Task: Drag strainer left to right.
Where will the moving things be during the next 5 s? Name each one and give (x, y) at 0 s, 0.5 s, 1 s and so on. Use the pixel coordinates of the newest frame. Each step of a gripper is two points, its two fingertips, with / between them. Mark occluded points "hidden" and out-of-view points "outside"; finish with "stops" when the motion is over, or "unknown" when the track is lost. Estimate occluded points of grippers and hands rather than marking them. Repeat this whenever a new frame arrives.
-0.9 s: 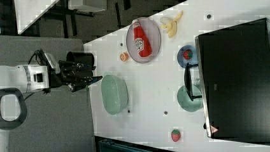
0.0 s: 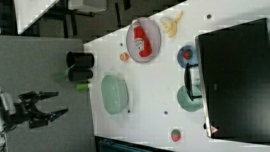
green oval strainer: (115, 94) (115, 94) (115, 94) (115, 94) (116, 94) (117, 94) (120, 94) (129, 93) (140, 89) (151, 86) (158, 88)
black robot gripper: (59, 93)/(68, 110) (78, 92)/(84, 105) (97, 90)/(100, 104) (111, 88)/(112, 102) (118, 87)/(120, 102) (120, 86)/(122, 101) (124, 84)/(126, 101) (134, 83)/(136, 101) (147, 79)/(148, 99) (160, 76)/(159, 97) (168, 76)/(168, 98)

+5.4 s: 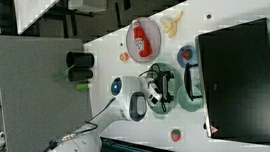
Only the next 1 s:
black robot gripper: (173, 76)/(173, 99) (138, 75)/(143, 97) (102, 74)/(113, 94)

